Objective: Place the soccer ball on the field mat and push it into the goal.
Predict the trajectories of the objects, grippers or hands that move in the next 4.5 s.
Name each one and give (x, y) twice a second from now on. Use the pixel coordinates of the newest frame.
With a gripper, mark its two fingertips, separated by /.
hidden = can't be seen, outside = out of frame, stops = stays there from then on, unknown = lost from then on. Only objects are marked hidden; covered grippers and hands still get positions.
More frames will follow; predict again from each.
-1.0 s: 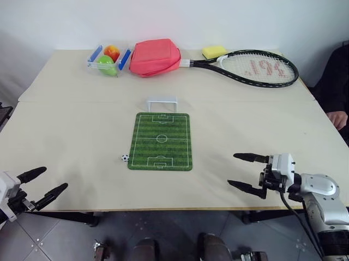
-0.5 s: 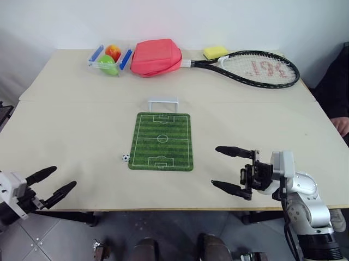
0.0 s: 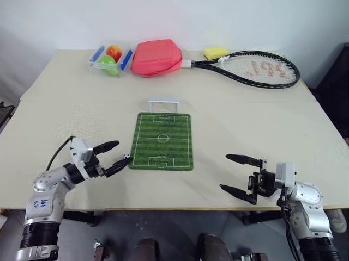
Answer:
small soccer ball: (125, 158) (133, 159) (142, 161) (159, 163) (162, 160) (164, 158) (166, 156) (166, 156) (166, 156) hidden
left gripper: (119, 142)/(133, 159) (133, 147)/(143, 161) (147, 153)/(152, 164) (167, 159)/(168, 168) (169, 154)/(171, 166) (172, 148)/(173, 164) (165, 149)/(167, 163) (147, 174)/(147, 177) (167, 159)/(169, 162) (173, 136)/(174, 139)
right gripper: (226, 156)/(220, 185) (233, 157)/(226, 186) (240, 158)/(233, 187) (250, 161)/(244, 189) (246, 158)/(238, 187) (241, 155)/(232, 184) (236, 151)/(226, 180) (237, 149)/(228, 180) (241, 155)/(231, 184) (245, 153)/(230, 178)

